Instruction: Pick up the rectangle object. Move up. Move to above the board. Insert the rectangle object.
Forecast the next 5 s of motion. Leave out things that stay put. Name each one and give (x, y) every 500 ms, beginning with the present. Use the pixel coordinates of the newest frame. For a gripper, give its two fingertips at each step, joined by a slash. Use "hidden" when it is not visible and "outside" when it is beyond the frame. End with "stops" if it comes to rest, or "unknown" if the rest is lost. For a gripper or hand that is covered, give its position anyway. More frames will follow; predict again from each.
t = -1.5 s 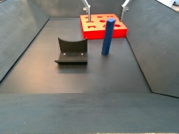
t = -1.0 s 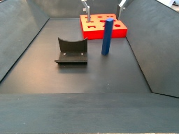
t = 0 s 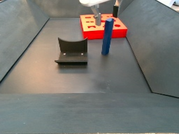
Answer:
blue rectangular peg: (107, 36) (108, 36) (109, 36) (109, 35) (107, 35) (108, 34) (110, 24) (109, 17) (110, 11) (107, 5) hidden
gripper: (99, 25)/(114, 18) (103, 30)/(112, 22) (104, 31)/(113, 22) (107, 28)/(111, 24) (105, 28)/(109, 24) (106, 26)/(110, 23) (107, 15)/(112, 12) (109, 1)/outside outside outside outside

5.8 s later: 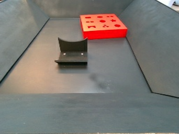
blue rectangular peg: hidden (93, 3) (90, 5) (89, 4) (89, 4) (89, 3) (89, 4) (89, 4) (89, 5) (90, 6) (90, 7)

